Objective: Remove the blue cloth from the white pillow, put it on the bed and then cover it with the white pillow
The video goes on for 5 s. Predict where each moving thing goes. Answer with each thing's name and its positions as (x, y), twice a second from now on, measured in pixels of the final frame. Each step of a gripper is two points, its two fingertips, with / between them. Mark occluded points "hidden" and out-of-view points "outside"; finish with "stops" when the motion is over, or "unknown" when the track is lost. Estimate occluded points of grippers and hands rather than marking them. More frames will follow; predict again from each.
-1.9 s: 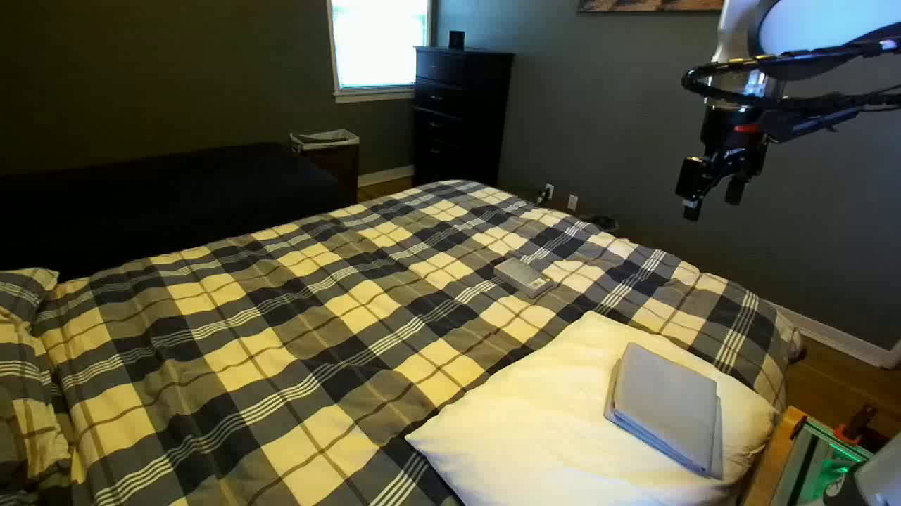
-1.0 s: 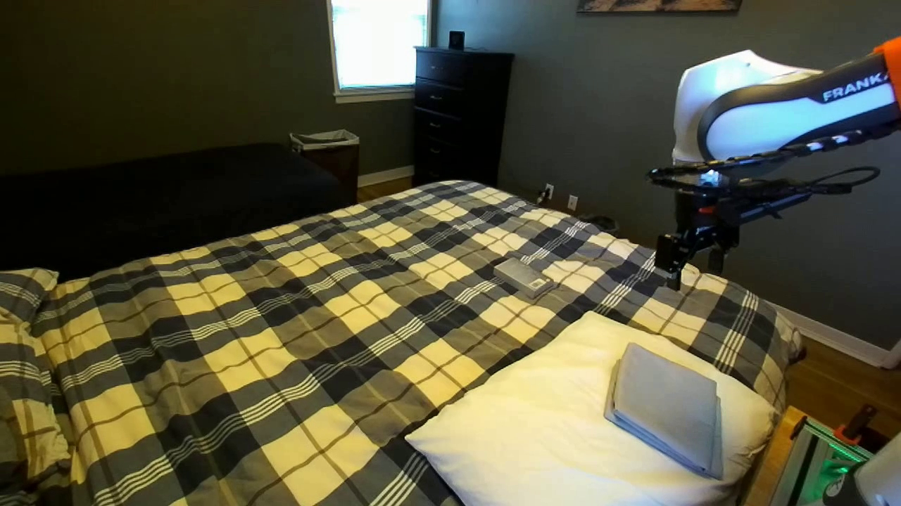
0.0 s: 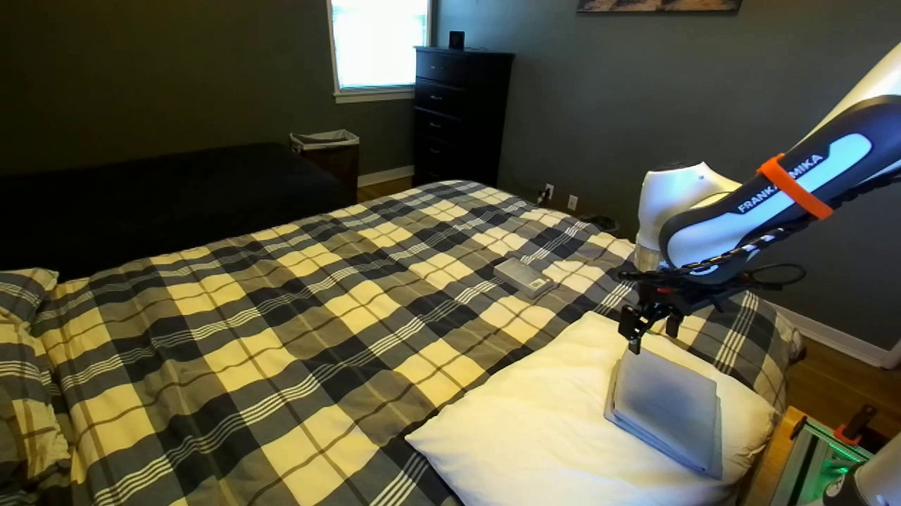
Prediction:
folded blue cloth: (664, 408) (664, 408) (664, 408) (664, 408) (664, 408) (664, 407) (664, 404) (664, 400) (664, 389) (661, 376) (663, 369)
gripper: (669, 335)/(636, 351) (663, 344)/(631, 361) (652, 371)/(620, 391) (632, 382)/(602, 404) (638, 385)/(607, 409) (638, 386)/(611, 414) (632, 393)/(617, 410) (630, 388)/(625, 392) (632, 361)/(628, 365) (636, 345)/(631, 349) (639, 343)/(634, 346)

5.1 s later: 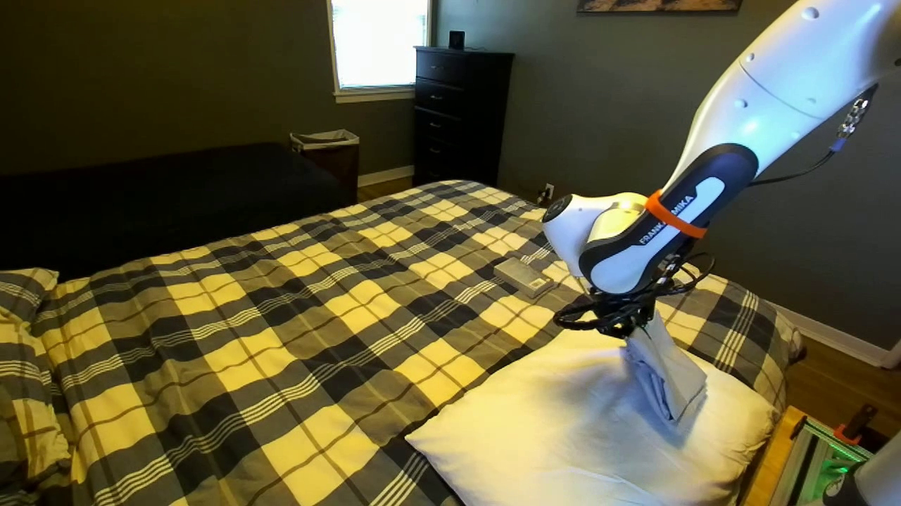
folded blue cloth: (664, 367) (691, 342) (720, 320) (732, 311) (750, 298) (768, 291) (759, 292) (746, 299) (730, 306) (709, 315) (686, 319)
gripper: (646, 337)/(640, 340) (690, 305)/(684, 309) (730, 281)/(723, 285) (734, 277)/(728, 280) (759, 265)/(752, 268) (777, 258)/(770, 260) (766, 264)/(759, 266) (750, 269)/(744, 271) (731, 278)/(726, 281) (712, 287)/(707, 290) (702, 282)/(687, 289)

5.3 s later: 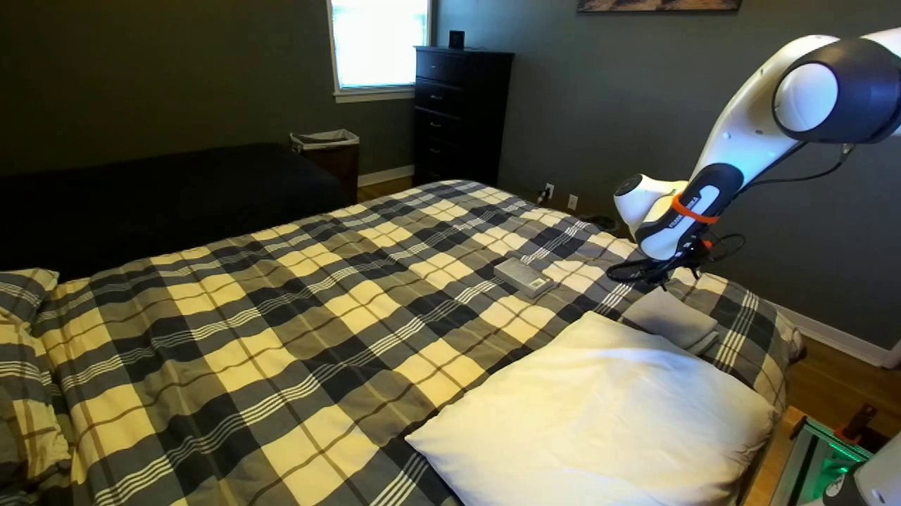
gripper: (695, 276)/(667, 287) (672, 290)/(639, 301) (660, 312)/(629, 320) (661, 326)/(633, 335) (653, 326)/(627, 339) (654, 326)/(631, 340) (649, 332)/(630, 344) (636, 346)/(624, 353) (630, 349)/(627, 351) (627, 342)/(626, 343) (621, 326)/(620, 326)

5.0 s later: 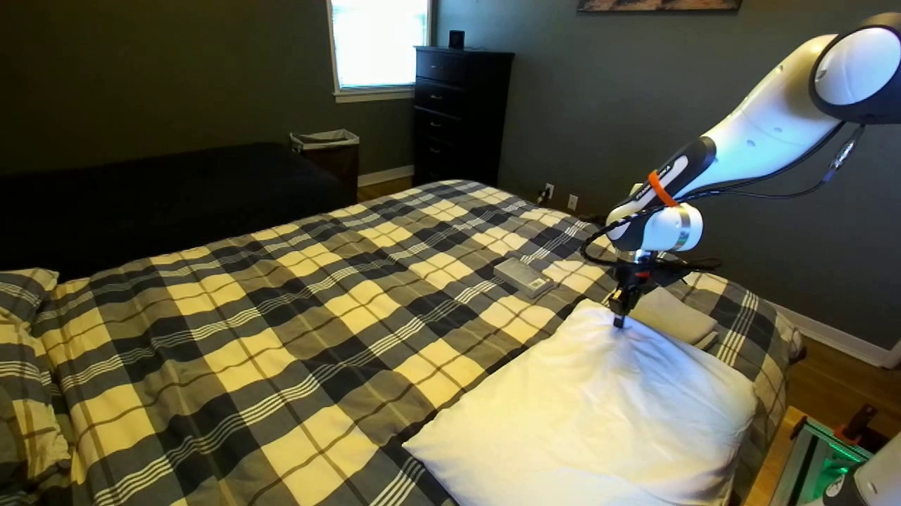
white pillow: (591, 423) (592, 417) (595, 408) (597, 398) (602, 391) (607, 384) (620, 374) (637, 362) (645, 360) (669, 347) (691, 335)
gripper: (621, 326)/(620, 326) (623, 306)/(621, 307) (623, 288)/(621, 289) (628, 265)/(626, 266) (627, 253)/(626, 255) (630, 248)/(628, 249) (653, 228)/(651, 229) (669, 223)/(667, 224) (682, 228)/(680, 229) (714, 221)/(712, 222) (737, 208)/(735, 209)

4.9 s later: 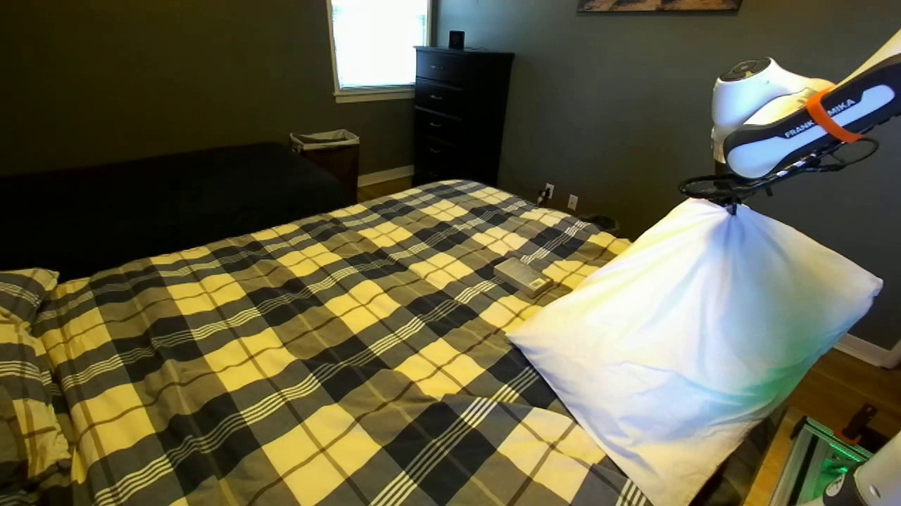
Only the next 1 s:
white pillow: (690, 336) (685, 344) (675, 358)
gripper: (736, 210)/(733, 211) (736, 200)/(733, 202) (741, 175)/(715, 185)

